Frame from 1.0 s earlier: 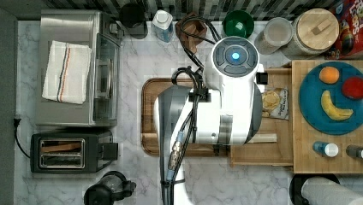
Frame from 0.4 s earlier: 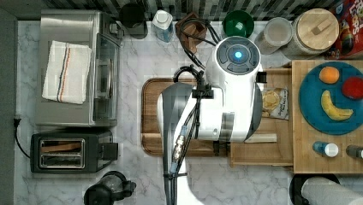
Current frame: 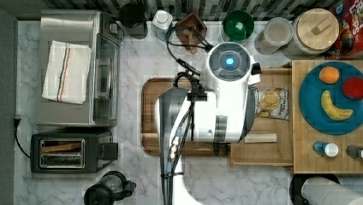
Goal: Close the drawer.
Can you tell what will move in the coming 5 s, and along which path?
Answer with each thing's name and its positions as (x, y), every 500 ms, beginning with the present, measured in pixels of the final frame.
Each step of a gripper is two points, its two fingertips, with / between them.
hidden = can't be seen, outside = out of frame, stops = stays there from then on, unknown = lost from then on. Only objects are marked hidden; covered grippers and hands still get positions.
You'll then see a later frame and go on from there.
wooden drawer with black handle: (261, 117) (261, 117) (261, 117) (261, 117) (264, 117) (272, 117) (283, 117) (297, 117) (310, 117) (320, 117) (320, 117)
small bag of chips: (264, 102) (264, 102) (264, 102) (264, 102) (266, 102) (273, 102) (284, 102) hidden hidden hidden hidden
cream rectangular stick: (260, 138) (260, 138) (260, 138) (260, 138) (263, 138) (270, 138) (281, 138) hidden hidden hidden hidden
gripper: (223, 97)/(205, 87) (211, 105)/(189, 100) (200, 105)/(193, 105) (200, 108)/(195, 109) (206, 109)/(201, 110) (221, 111)/(217, 112) (233, 111)/(228, 111) (256, 110)/(252, 110) (274, 112)/(270, 112) stops

